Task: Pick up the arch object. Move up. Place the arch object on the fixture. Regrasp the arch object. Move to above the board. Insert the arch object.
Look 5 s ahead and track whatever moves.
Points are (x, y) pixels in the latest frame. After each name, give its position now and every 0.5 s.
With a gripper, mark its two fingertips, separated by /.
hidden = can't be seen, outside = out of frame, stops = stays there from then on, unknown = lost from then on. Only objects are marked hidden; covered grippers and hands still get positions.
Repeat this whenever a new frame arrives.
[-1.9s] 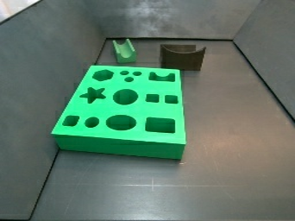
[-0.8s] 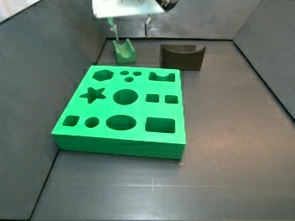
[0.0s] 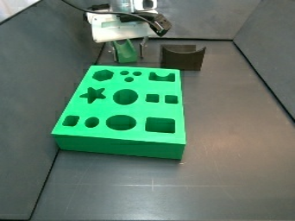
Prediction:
green arch block: (126, 51) (127, 51) (127, 51) (127, 48) (128, 37) (127, 21) (127, 7) (132, 4) (142, 5) (156, 9) (170, 5)
gripper: (141, 56)/(118, 60) (135, 58)/(124, 59) (134, 58)/(124, 60) (135, 56)/(124, 57) (135, 44)/(123, 45) (135, 30)/(123, 31) (134, 12)/(121, 13) (136, 6)/(123, 7) (151, 15)/(137, 15) (164, 20)/(150, 20) (178, 12)/(164, 13)

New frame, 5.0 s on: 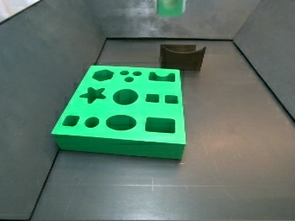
green arch block: (170, 5) (184, 0) (186, 4) (185, 19) (184, 33) (184, 45) stops
gripper: (178, 12)/(164, 13) (193, 6)/(178, 8) (196, 6)/(181, 7) (193, 25)/(179, 25) (191, 49)/(179, 49) (191, 51)/(179, 50) (201, 45)/(173, 44) (207, 20)/(176, 20) (212, 4)/(178, 2) (212, 2)/outside (210, 2)/outside

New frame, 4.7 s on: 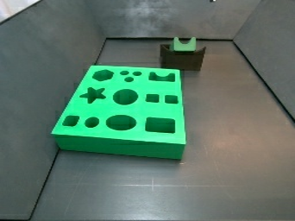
green arch block: (183, 46) (183, 46) (183, 46) (183, 46) (183, 46) (183, 46) (183, 46) (183, 46) hidden hidden (188, 24)
gripper: (211, 2)/outside (209, 2)/outside outside outside outside (203, 0)/outside (197, 24)/(168, 24) (195, 42)/(168, 42) (194, 49)/(168, 50) (189, 47)/(177, 47) (196, 27)/(183, 27)

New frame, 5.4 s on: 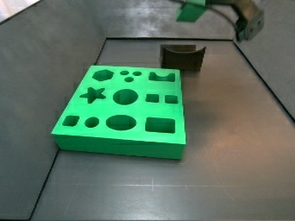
green arch block: (193, 7) hidden hidden hidden hidden (159, 0) (161, 9) (163, 30) (163, 48) (162, 60) (162, 72)
gripper: (200, 8)/(187, 8) outside outside outside outside outside outside (174, 26)/(155, 24) (175, 48)/(158, 47) (172, 59)/(156, 58) (171, 70)/(155, 70)

